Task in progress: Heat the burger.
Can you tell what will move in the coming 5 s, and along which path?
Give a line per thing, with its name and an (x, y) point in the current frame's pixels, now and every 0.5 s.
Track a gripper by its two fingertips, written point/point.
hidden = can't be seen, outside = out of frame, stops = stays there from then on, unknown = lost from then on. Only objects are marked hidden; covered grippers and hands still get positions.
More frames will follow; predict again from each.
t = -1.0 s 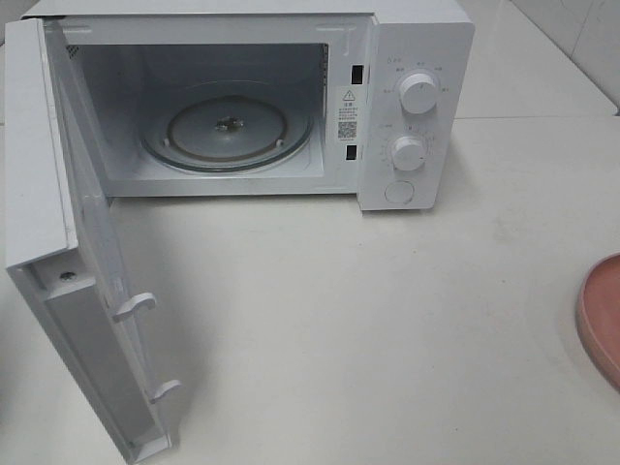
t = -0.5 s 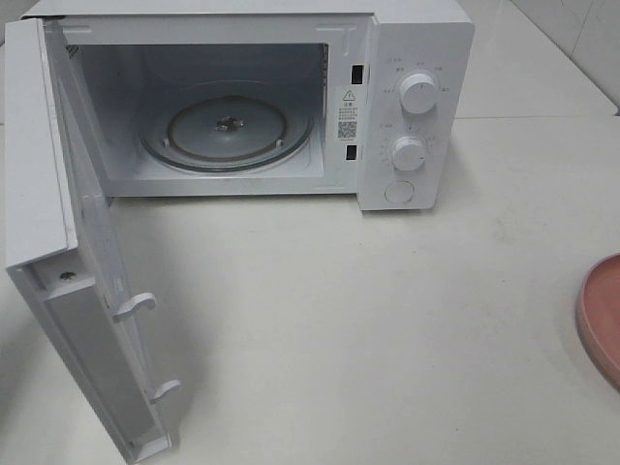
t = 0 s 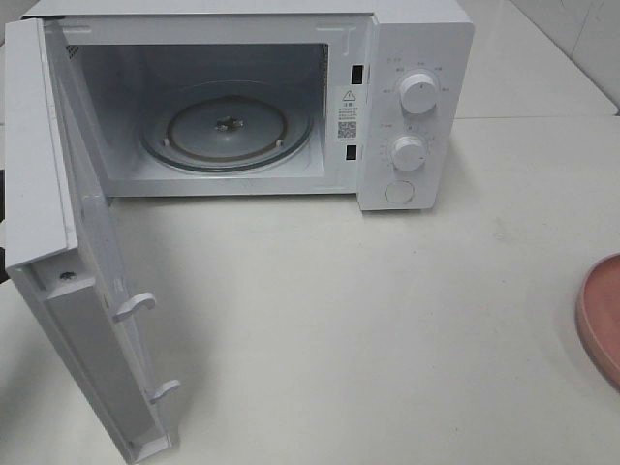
white microwave door: (79, 237) (167, 184) (201, 139) (201, 120) stops
black robot gripper: (14, 180)/(12, 262) (87, 170)/(75, 243) (165, 162)/(163, 227) (241, 128)/(263, 176) (269, 100)/(296, 139) (318, 92)/(344, 131) (319, 112)/(343, 143) (325, 184)/(318, 229) (209, 218)/(196, 288) (66, 167)/(63, 246) outside

